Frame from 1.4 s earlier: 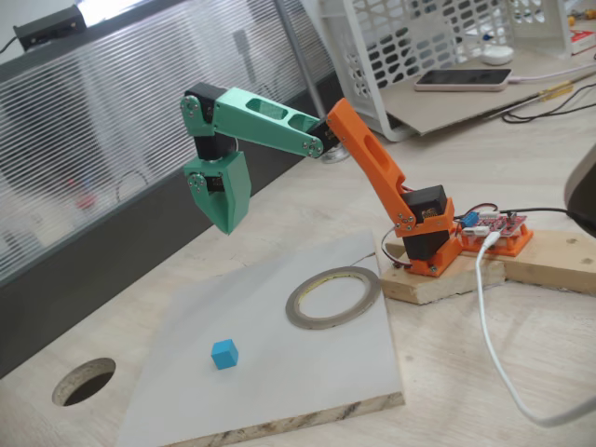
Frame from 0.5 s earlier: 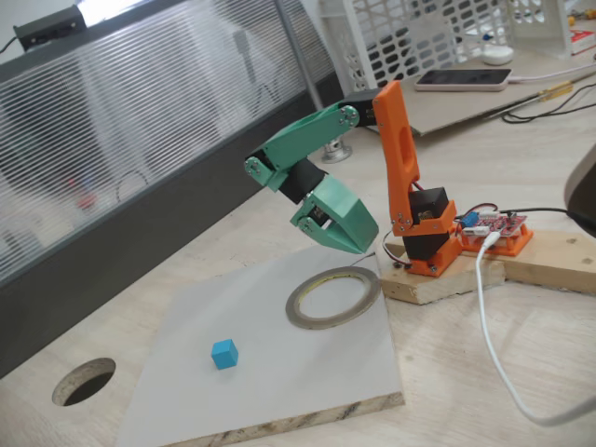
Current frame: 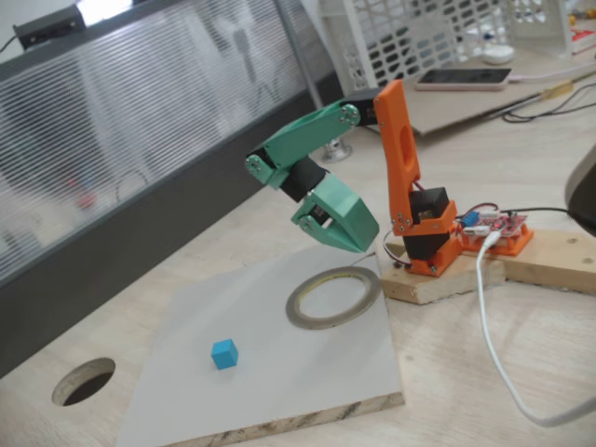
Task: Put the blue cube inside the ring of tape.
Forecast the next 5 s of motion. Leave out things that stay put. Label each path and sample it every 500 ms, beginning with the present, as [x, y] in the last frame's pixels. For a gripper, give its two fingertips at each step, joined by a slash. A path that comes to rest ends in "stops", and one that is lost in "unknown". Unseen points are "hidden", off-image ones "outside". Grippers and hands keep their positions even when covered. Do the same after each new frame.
green gripper: [361, 252]/[364, 251] [346, 254]/[349, 253] [331, 255]/[334, 254] [310, 269]/[313, 268] [272, 289]/[274, 288] [232, 308]/[235, 307] [219, 322]/[222, 321] [217, 325]/[220, 324] [228, 339]/[232, 338] [224, 347]/[228, 346] [216, 352]/[220, 351]

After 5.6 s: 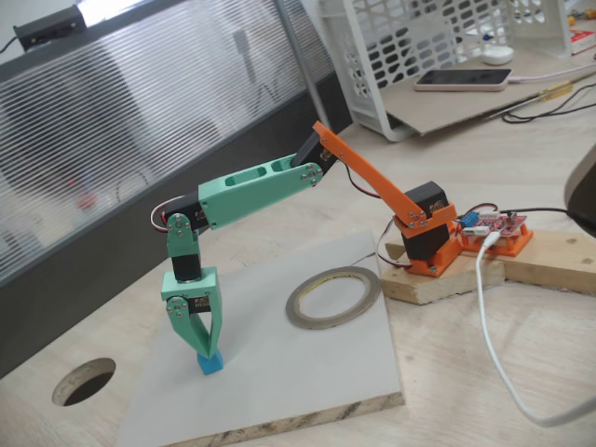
green gripper: [207, 359]/[210, 358] [205, 359]/[209, 358] [188, 350]/[191, 349] [163, 338]/[171, 337] [156, 337]/[188, 335] [149, 336]/[205, 334] [156, 347]/[215, 341] [165, 360]/[224, 351] [173, 371]/[231, 360] [175, 374]/[234, 362] [178, 377]/[236, 365]

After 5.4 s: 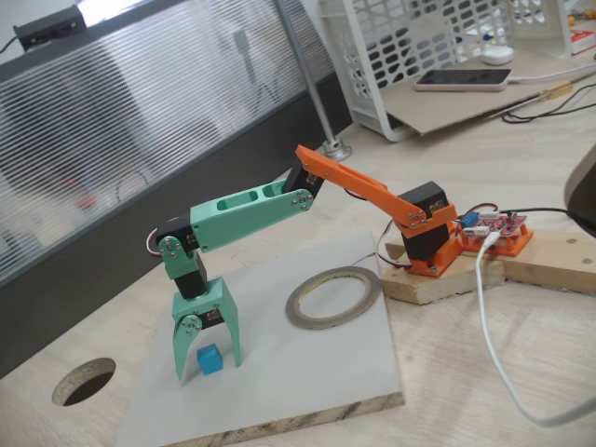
blue cube: [210, 359] [214, 358] [217, 349] [219, 332] [220, 317] [220, 301] [220, 280] [222, 258] [232, 250] [270, 246] [280, 241]
green gripper: [180, 380]/[237, 367] [197, 379]/[236, 367] [212, 376]/[236, 367] [226, 371]/[237, 367] [228, 354]/[238, 351] [229, 338]/[239, 336] [229, 317]/[239, 315] [231, 294]/[238, 292] [241, 286]/[249, 283] [285, 278]/[292, 276] [297, 275]/[304, 272]

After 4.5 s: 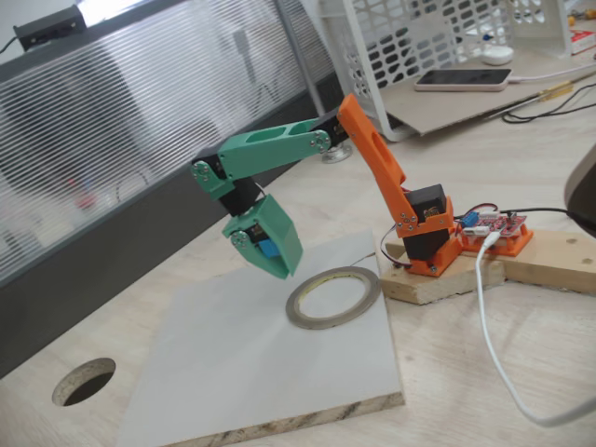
blue cube: [270, 246] [280, 241] [288, 240] [310, 245] [315, 259] [313, 267] [311, 267] [311, 267] [311, 267] [311, 267] [317, 265]
green gripper: [285, 278]/[292, 276] [297, 275]/[304, 272] [303, 274]/[310, 271] [320, 280]/[329, 277] [324, 293]/[332, 290] [320, 300]/[328, 298] [318, 301]/[326, 299] [318, 301]/[326, 299] [318, 301]/[326, 299] [318, 301]/[326, 299] [325, 299]/[333, 296]

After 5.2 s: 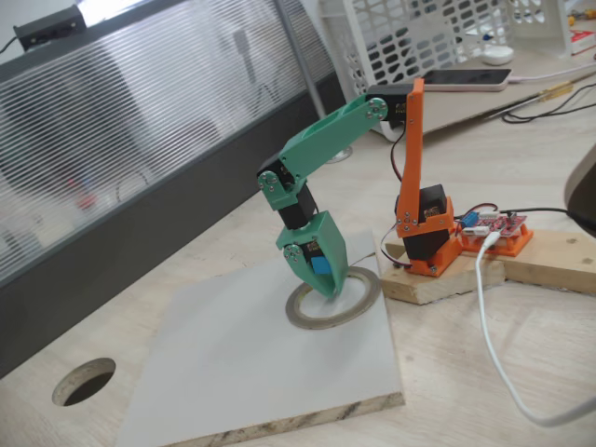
blue cube: [321, 264] [332, 292] stops
green gripper: [331, 297]/[338, 294] [315, 301]/[351, 291] [295, 285]/[335, 277] [275, 269]/[320, 263] [265, 256]/[307, 251] [294, 253]/[307, 251] [318, 245]/[324, 244] [349, 248]/[353, 247] [369, 246]/[372, 245] stops

